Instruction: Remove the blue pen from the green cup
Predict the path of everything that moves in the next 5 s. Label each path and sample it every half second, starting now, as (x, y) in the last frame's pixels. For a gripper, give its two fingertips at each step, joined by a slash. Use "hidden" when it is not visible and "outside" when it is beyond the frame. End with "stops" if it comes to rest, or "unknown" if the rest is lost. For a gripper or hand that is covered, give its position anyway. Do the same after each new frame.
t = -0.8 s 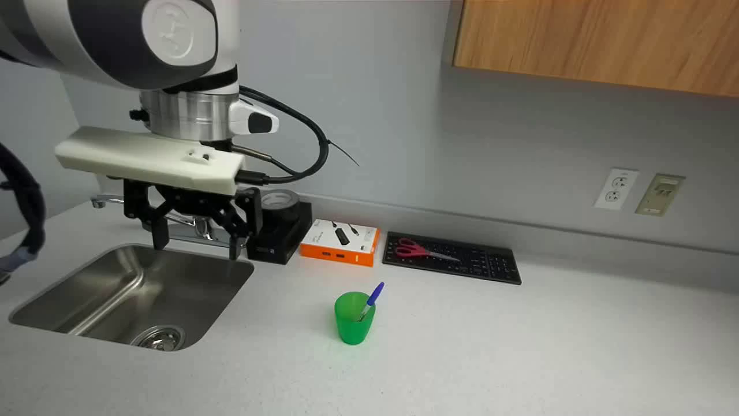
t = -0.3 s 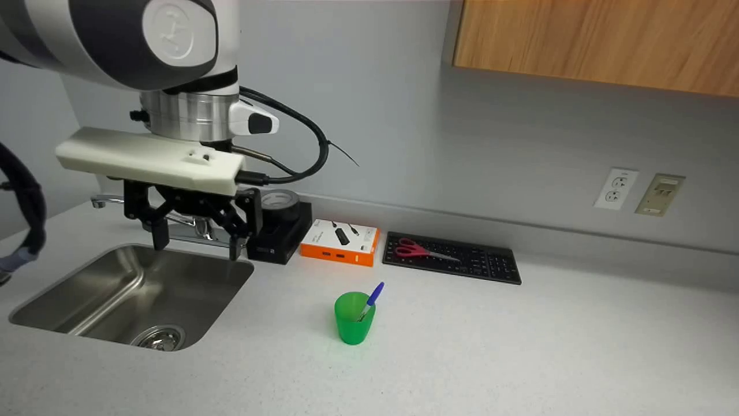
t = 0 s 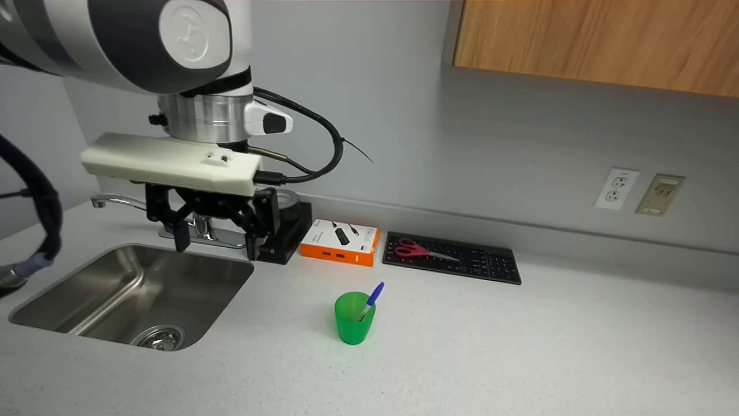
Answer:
blue-capped pen: (367, 307) (367, 307) (367, 307) (367, 307) (367, 307) (367, 307) (367, 303) (366, 297) (344, 287) (302, 287) (287, 325)
black two-finger gripper: (181, 251)/(252, 259) (280, 280)/(339, 291) (312, 292)/(367, 306) (324, 294)/(377, 309) (342, 294)/(389, 309) (356, 297)/(394, 310) (362, 291)/(388, 300) (365, 280)/(378, 285) (343, 268)/(351, 270) (300, 267)/(308, 268) (287, 302)/(296, 303)

